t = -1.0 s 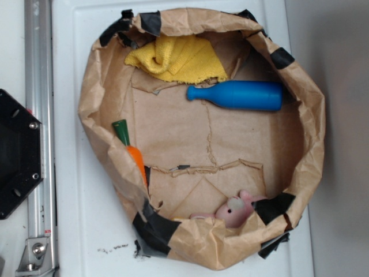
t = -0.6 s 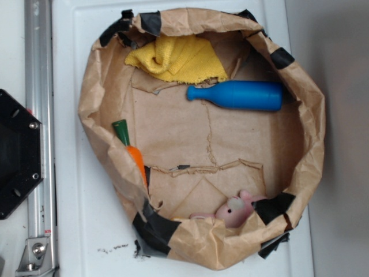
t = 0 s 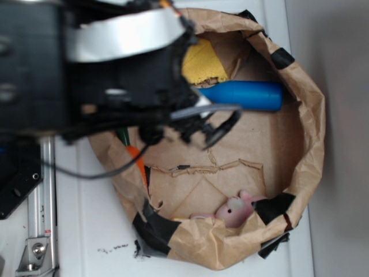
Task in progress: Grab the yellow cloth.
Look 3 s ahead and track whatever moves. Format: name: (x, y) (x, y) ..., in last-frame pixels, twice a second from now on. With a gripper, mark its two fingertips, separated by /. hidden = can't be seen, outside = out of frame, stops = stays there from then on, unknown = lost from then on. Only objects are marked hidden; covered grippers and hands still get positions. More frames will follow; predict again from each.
yellow cloth: (176, 59) (176, 59) (176, 59) (176, 59) (176, 59) (179, 63) (190, 76)
robot's right gripper: (139, 44)/(192, 98) (175, 65)/(231, 74) (161, 62)/(212, 63) (158, 38)/(207, 43) (166, 57)/(188, 59) (174, 94)/(187, 98) (178, 99)/(193, 107)

